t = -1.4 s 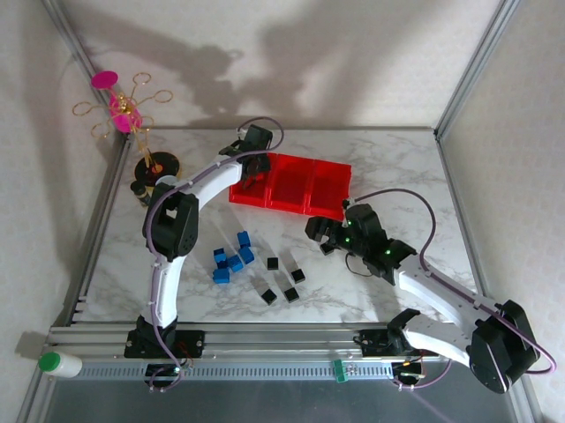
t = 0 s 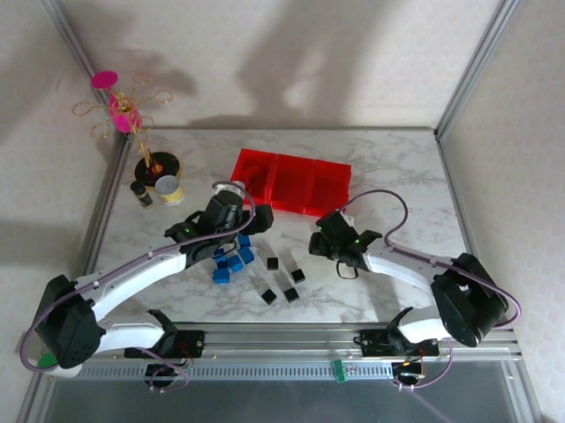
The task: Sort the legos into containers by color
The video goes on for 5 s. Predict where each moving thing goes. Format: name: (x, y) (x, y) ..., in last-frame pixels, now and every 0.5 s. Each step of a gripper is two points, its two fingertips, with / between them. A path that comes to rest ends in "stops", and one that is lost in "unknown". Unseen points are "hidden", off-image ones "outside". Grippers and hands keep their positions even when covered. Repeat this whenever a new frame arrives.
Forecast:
robot's left gripper: (237, 214)/(267, 210) (239, 222)/(268, 217) (237, 221)/(266, 216) (225, 218)/(255, 211) (213, 214)/(242, 203) (212, 214)/(241, 202) (212, 220)/(239, 209) (206, 234)/(234, 223) (204, 241)/(232, 230) stops
robot's right gripper: (316, 245)/(340, 250) (320, 245)/(336, 250) (320, 244)/(331, 246) (299, 215)/(310, 216) (283, 187)/(295, 187) (280, 179)/(298, 177) (270, 199)/(293, 196) (259, 241)/(284, 238) (264, 257)/(281, 256) (267, 260)/(278, 259) (269, 248)/(278, 247)

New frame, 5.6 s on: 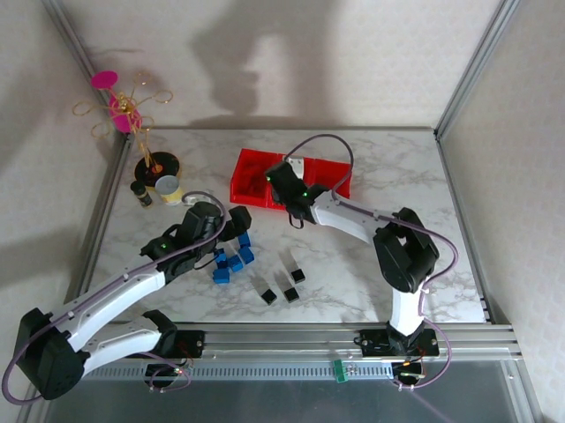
robot's left gripper: (215, 223)/(243, 212) (220, 215)/(248, 205) (220, 213)/(248, 203) (222, 232)/(250, 223) (224, 243)/(251, 235) (223, 246)/(250, 237) (223, 246)/(250, 237) (223, 235)/(251, 226) (221, 219)/(250, 209) (218, 215)/(247, 205) (219, 214)/(247, 203)
robot's right gripper: (282, 187)/(291, 187) (281, 174)/(296, 174) (276, 178)/(296, 177) (289, 225)/(312, 223) (288, 255)/(313, 253) (287, 274)/(305, 272) (293, 273)/(302, 272) (289, 239)/(299, 238) (292, 196)/(301, 197) (286, 173)/(299, 173) (280, 175)/(300, 174)

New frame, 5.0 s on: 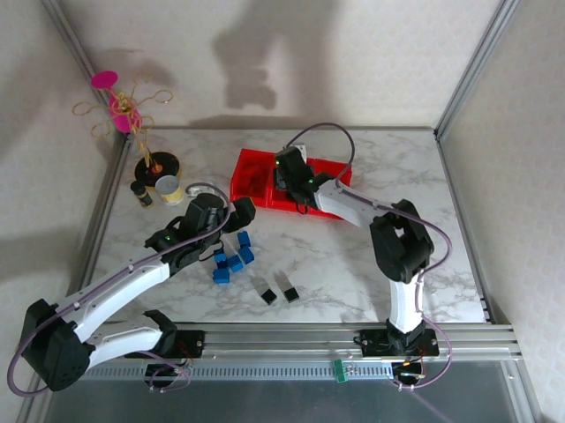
black lego brick: (291, 294) (291, 294) hidden hidden hidden hidden hidden hidden (283, 191) stops
robot's left gripper: (219, 214)/(247, 203) (214, 227)/(241, 216) (216, 244)/(242, 236) (222, 251)/(249, 244) (222, 251)/(249, 244) (221, 240)/(249, 231) (218, 219)/(246, 209) (213, 214)/(241, 202) (213, 213)/(241, 202) (209, 224)/(237, 213) (204, 241)/(231, 230)
robot's right gripper: (280, 174)/(300, 173) (272, 227)/(296, 222) (277, 278)/(301, 272) (284, 294)/(300, 290) (289, 294)/(298, 292) (284, 255)/(293, 254) (284, 198)/(294, 198) (283, 175)/(295, 175) (279, 169)/(298, 169) (265, 210)/(287, 205) (259, 272)/(281, 261)

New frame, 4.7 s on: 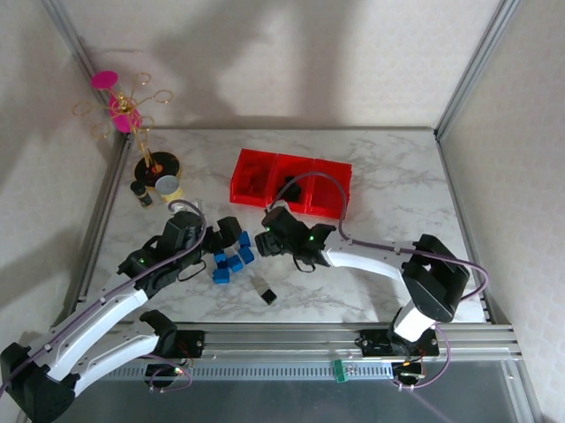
black lego brick: (268, 297) hidden hidden hidden hidden hidden hidden hidden hidden (282, 181) (282, 181)
robot's left gripper: (207, 233)/(235, 223) (203, 245)/(229, 234) (201, 250)/(228, 238) (201, 250)/(227, 237) (202, 248)/(228, 235) (209, 229)/(235, 217) (216, 220)/(243, 208) (218, 215)/(245, 203) (212, 211)/(238, 200) (197, 228)/(223, 215) (193, 238)/(220, 224)
robot's right gripper: (263, 240)/(286, 232) (259, 289)/(279, 277) (262, 304)/(278, 294) (264, 298)/(273, 292) (262, 273)/(272, 269) (276, 213)/(285, 212) (285, 181)/(294, 180) (282, 171)/(299, 170) (262, 187)/(285, 182) (247, 244)/(270, 236) (246, 265)/(266, 256)

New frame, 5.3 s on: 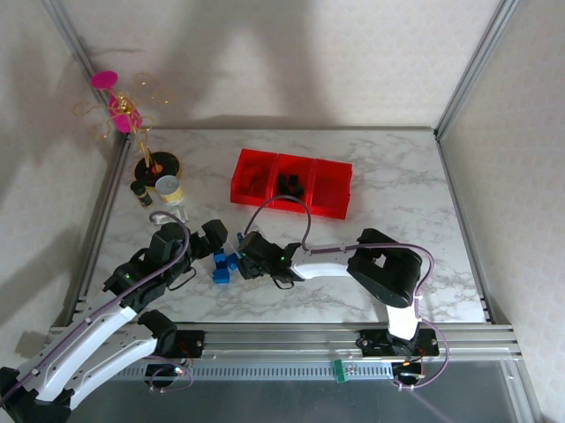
robot's left gripper: (193, 238)/(219, 224) (193, 238)/(219, 224) (194, 238)/(220, 224) (208, 234)/(234, 222) (229, 229)/(255, 219) (232, 222)/(260, 213) (224, 218)/(251, 209) (205, 235)/(232, 222) (193, 238)/(219, 224) (193, 239)/(220, 224) (203, 235)/(230, 222)
robot's right gripper: (244, 265)/(261, 256) (244, 258)/(252, 254) (251, 253)/(259, 249) (292, 217)/(301, 216) (329, 192)/(338, 194) (325, 185)/(340, 187) (293, 188)/(313, 188) (248, 232)/(270, 227) (232, 238)/(252, 233) (240, 238)/(248, 236) (254, 220)/(263, 219)

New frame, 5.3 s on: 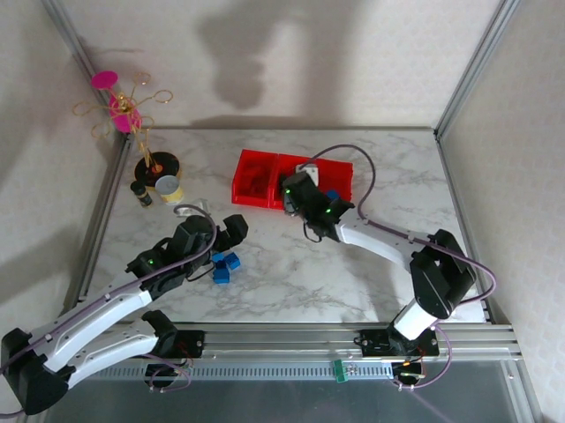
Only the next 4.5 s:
robot's left gripper: (214, 231)/(241, 220) (230, 228)/(258, 218) (234, 224)/(262, 215) (226, 222)/(254, 213) (203, 239)/(232, 227) (187, 243)/(214, 229) (186, 245)/(212, 230) (188, 246)/(215, 231) (200, 242)/(227, 229) (226, 230)/(254, 221)
robot's right gripper: (290, 195)/(299, 195) (330, 182)/(338, 184) (326, 173)/(342, 176) (303, 181)/(323, 182) (256, 226)/(278, 223) (228, 253)/(249, 247) (225, 260)/(242, 253) (232, 257)/(240, 254) (255, 227)/(264, 225) (315, 190)/(324, 192)

